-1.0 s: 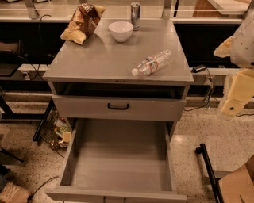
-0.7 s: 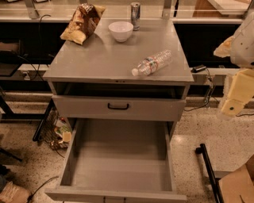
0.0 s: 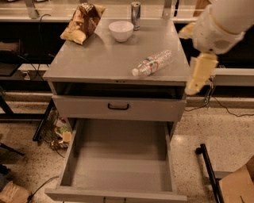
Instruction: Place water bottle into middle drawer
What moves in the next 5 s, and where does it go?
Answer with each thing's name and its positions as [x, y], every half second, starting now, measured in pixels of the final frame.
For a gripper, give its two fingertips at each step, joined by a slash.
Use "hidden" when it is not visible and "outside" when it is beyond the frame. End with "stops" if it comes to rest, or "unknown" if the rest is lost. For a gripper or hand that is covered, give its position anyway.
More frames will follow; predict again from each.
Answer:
clear plastic water bottle: [154, 63] [154, 63] [154, 63] [154, 63] [154, 63] [153, 63] [152, 61] [154, 61] [156, 61] [153, 67] [145, 85]
robot gripper with yellow fingers: [190, 94]/[187, 90] [163, 76]/[159, 72] [144, 75]/[140, 68] [143, 75]/[140, 66] [150, 74]/[147, 65] [154, 73]/[150, 63] [152, 71]/[147, 59] [154, 70]/[149, 59] [156, 69]/[151, 59] [152, 75]/[147, 66] [144, 94]/[140, 84]

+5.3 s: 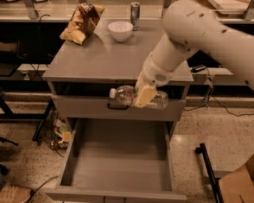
clear plastic water bottle: [140, 97] [140, 106] [140, 113] [142, 141] [138, 163] [131, 161] [127, 162] [124, 161] [121, 159] [118, 157] [118, 157]
robot gripper with yellow fingers: [138, 107]/[135, 97] [137, 115]/[135, 105] [137, 122]/[136, 112] [137, 149]/[137, 139] [132, 169]/[134, 159] [125, 167]/[128, 158] [121, 167]/[125, 158] [118, 166]/[122, 157] [115, 162]/[119, 155] [112, 160]/[116, 153] [109, 163]/[115, 150]

